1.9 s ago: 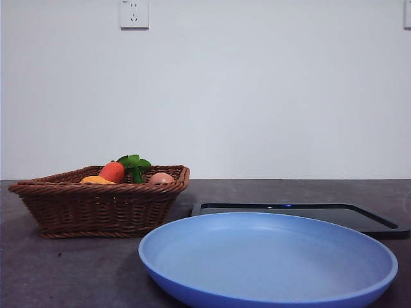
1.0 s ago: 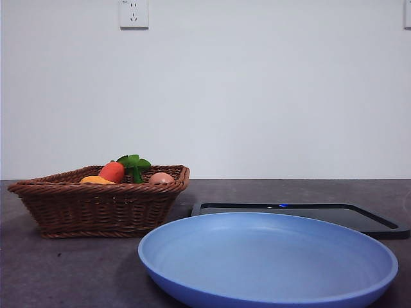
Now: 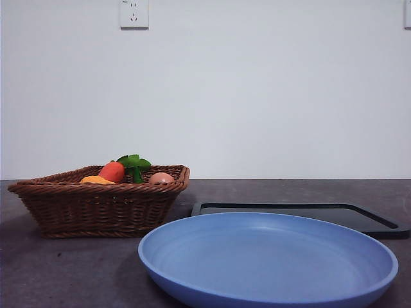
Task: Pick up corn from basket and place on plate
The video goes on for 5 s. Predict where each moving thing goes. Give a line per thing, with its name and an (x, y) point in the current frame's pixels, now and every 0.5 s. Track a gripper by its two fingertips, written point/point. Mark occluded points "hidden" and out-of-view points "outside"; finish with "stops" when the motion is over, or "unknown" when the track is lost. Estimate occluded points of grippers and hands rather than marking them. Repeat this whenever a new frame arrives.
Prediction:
blue plate: (268, 262) (268, 262) (268, 262) (267, 259) (259, 232) (285, 100) (305, 37) (308, 32) (293, 73) (262, 117) (241, 135)
orange-yellow corn: (97, 188) (97, 188) (97, 188) (97, 188) (97, 188) (97, 188) (93, 187) (97, 187) (119, 99) (171, 73) (219, 116)
left gripper: outside outside outside outside outside (28, 123)/(80, 102) (62, 180)/(111, 173) (79, 197)/(119, 193) (105, 114)/(138, 97) (155, 89)/(193, 68) (193, 128)/(244, 109)
right gripper: outside outside (359, 150)/(391, 176) (333, 218)/(358, 236) (329, 206)/(339, 214) (358, 90)/(364, 97) (381, 33)/(386, 40) (384, 26)/(389, 34) (363, 64)/(369, 71) (331, 112)/(336, 118) (312, 134)/(317, 140)

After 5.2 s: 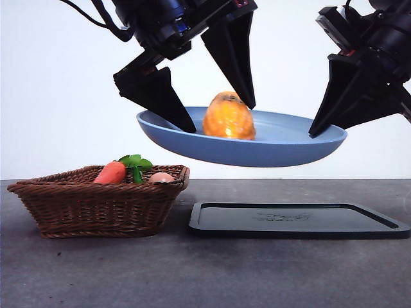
blue plate: (241, 136) (244, 134) (253, 139) (287, 175) (292, 205) (295, 206) stops
orange-yellow corn: (229, 118) (233, 116) (250, 124) (278, 164) (279, 195) (283, 195) stops
left gripper: (194, 132)/(252, 107) (191, 120)/(252, 92) (196, 59)/(256, 18) (197, 53)/(257, 12) (197, 53)/(257, 12) (198, 53)/(258, 12) (199, 52)/(243, 22) (211, 44)/(230, 31) (222, 37)/(226, 33) outside outside
right gripper: (312, 135)/(317, 140) (313, 135)/(319, 140) (320, 140)/(325, 145) (346, 173)/(350, 177) (346, 201)/(354, 208) (349, 176)/(370, 188) outside outside outside outside outside

